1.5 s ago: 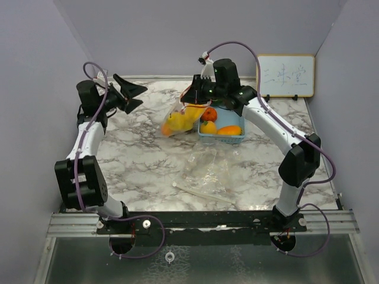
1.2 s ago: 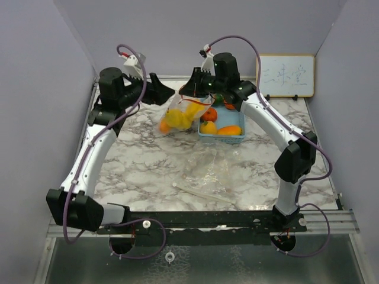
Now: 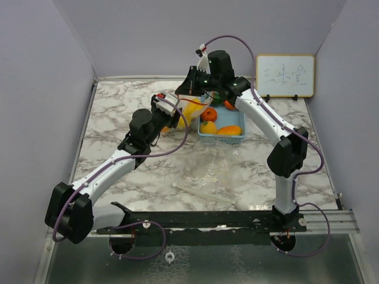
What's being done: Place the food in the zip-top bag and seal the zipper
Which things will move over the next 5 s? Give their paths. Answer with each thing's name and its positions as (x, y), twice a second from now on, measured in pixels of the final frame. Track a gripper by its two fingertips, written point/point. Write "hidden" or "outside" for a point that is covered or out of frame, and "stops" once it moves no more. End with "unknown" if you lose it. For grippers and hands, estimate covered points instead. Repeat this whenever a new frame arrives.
red-zipper bag of toy produce: (184, 112) (183, 113) (182, 113) (185, 126) (187, 132) stops
robot's left gripper: (170, 100)/(182, 108) (177, 100)/(178, 101) (177, 102)/(178, 102) (177, 102)/(178, 102) (178, 124)/(178, 125) (177, 123)/(178, 124) (177, 124)/(177, 124) (176, 126)/(176, 127) (170, 124)/(171, 125) stops
robot's right gripper: (175, 93)/(176, 93) (177, 95)/(178, 95) (189, 94)/(197, 93) (196, 103)/(200, 93) (191, 114)/(190, 103) (181, 121)/(179, 112) (175, 123)/(173, 117) (174, 122)/(173, 121) (183, 116)/(183, 115) (185, 120)/(183, 107) (177, 125)/(172, 110)

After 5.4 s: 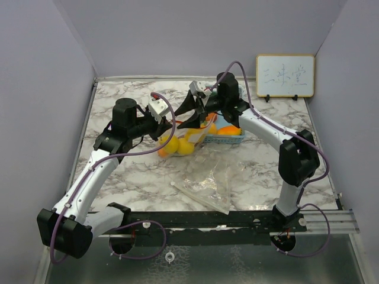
red-zipper bag of toy produce: (187, 134) (186, 135) (186, 135) (185, 134) (186, 134) (186, 134) (185, 135) (185, 133) (185, 132) (174, 127) (161, 125)
robot's left gripper: (172, 124)/(173, 124) (171, 123)/(172, 124) (168, 124)/(170, 127) (166, 121)/(166, 121) (169, 121)/(169, 121) (169, 120)/(169, 120) (169, 121)/(169, 121) (168, 122)/(168, 122) (165, 119)/(165, 119) (151, 111)/(151, 111) (133, 109)/(133, 109)
robot's right gripper: (177, 128)/(173, 116) (174, 119)/(174, 118) (174, 121)/(174, 120) (174, 122)/(174, 121) (174, 122)/(172, 113) (168, 121)/(165, 112) (167, 117)/(167, 116) (177, 113)/(177, 112) (182, 113)/(182, 111) (204, 106)/(204, 104) (204, 98)/(209, 90)

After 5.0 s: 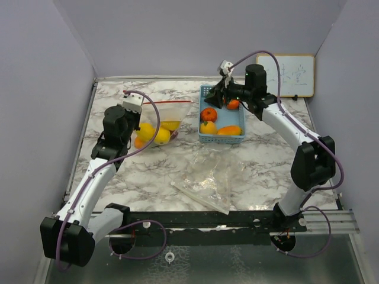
red-zipper bag of toy produce: (161, 124) (161, 139) (161, 154) (161, 168) (161, 170) stops
clear bag with white zipper: (210, 179) (210, 179) (210, 179) (213, 181) (216, 182) (219, 183) (224, 172) (200, 139) (195, 136) stops
robot's left gripper: (135, 109)/(135, 109) (99, 106)/(123, 102) (129, 86)/(149, 85) (136, 98)/(154, 96) (137, 103)/(154, 101) (137, 105)/(154, 103) (140, 104)/(156, 103) (161, 100)/(171, 100) (186, 110)/(192, 110) (190, 120)/(197, 119) (193, 121)/(193, 121)
robot's right gripper: (204, 100)/(209, 92) (183, 140)/(189, 133) (190, 194)/(198, 183) (208, 199)/(219, 188) (201, 200)/(214, 186) (210, 206)/(223, 193) (219, 180)/(220, 180) (214, 128)/(215, 128) (204, 118)/(206, 118) (199, 116)/(201, 116) (198, 115)/(200, 114)

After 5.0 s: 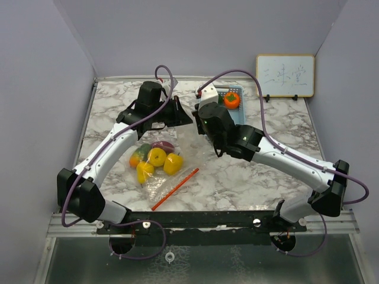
clear bag with white zipper: (194, 137) (197, 126) (193, 134) (194, 132) (195, 134) (196, 135) (198, 136) (198, 138) (189, 132) (180, 121) (181, 122)
robot's left gripper: (192, 121)/(192, 121) (177, 107)/(184, 107) (191, 109)/(197, 106) (191, 116)/(197, 112) (193, 116)/(197, 114) (195, 108)/(199, 105) (193, 111)/(198, 107) (193, 110)/(193, 110) (186, 105)/(186, 105) (184, 106)/(184, 106) (183, 108)/(183, 108)
robot's right gripper: (199, 115)/(200, 114) (209, 111)/(211, 111) (198, 112)/(199, 112) (199, 111)/(200, 111) (202, 111)/(203, 111) (201, 112)/(202, 111) (203, 113)/(204, 112) (198, 118)/(198, 117) (189, 118)/(201, 108) (184, 121)/(196, 112) (181, 123)/(195, 117)

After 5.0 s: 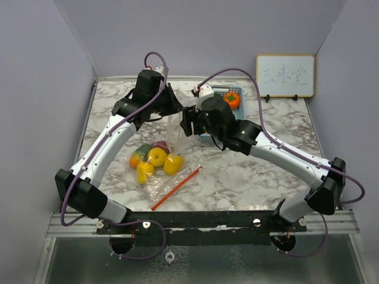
clear bag with white zipper: (181, 122) (180, 124) (181, 124) (185, 122) (186, 117) (184, 113) (182, 109) (178, 106) (170, 111) (167, 115) (175, 117)
robot's left gripper: (183, 108)/(183, 108) (183, 110)/(183, 110) (183, 110)/(183, 110) (186, 110)/(186, 110) (171, 102)/(189, 97) (174, 126)/(187, 121) (176, 120)/(178, 120) (153, 109)/(153, 109) (145, 119)/(145, 119) (153, 117)/(153, 117) (165, 117)/(165, 117)
robot's right gripper: (181, 123)/(195, 117) (178, 125)/(192, 122) (177, 125)/(192, 122) (185, 125)/(187, 125) (192, 119)/(193, 119) (189, 113)/(190, 113) (186, 114)/(187, 114) (204, 112)/(205, 111) (183, 121)/(199, 114) (197, 109)/(216, 104) (203, 123)/(221, 120)

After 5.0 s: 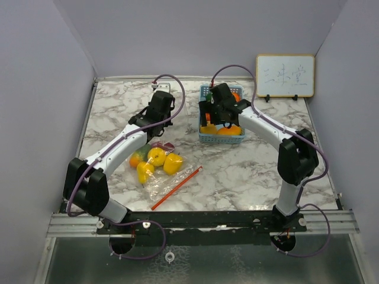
clear bag with white zipper: (175, 117) (180, 117) (181, 114) (182, 112) (184, 115) (185, 117) (184, 111) (184, 110) stops
round yellow-orange fruit: (208, 128) (211, 127) (209, 122) (193, 117) (191, 106) (186, 128) (178, 120) (177, 120) (177, 120) (177, 120) (180, 119)
robot's left gripper: (165, 117)/(165, 117) (169, 118)/(169, 118) (172, 115)/(172, 115) (176, 113)/(176, 113) (180, 113)/(180, 113) (182, 113)/(182, 113) (181, 107)/(181, 107) stops
robot's right gripper: (203, 123)/(221, 120) (202, 132)/(218, 129) (205, 125)/(218, 123) (187, 120)/(196, 116) (186, 110)/(197, 109) (189, 106)/(207, 103) (209, 104)/(228, 104) (204, 119)/(221, 118) (212, 119)/(216, 119) (201, 101)/(219, 100) (203, 110)/(218, 109)

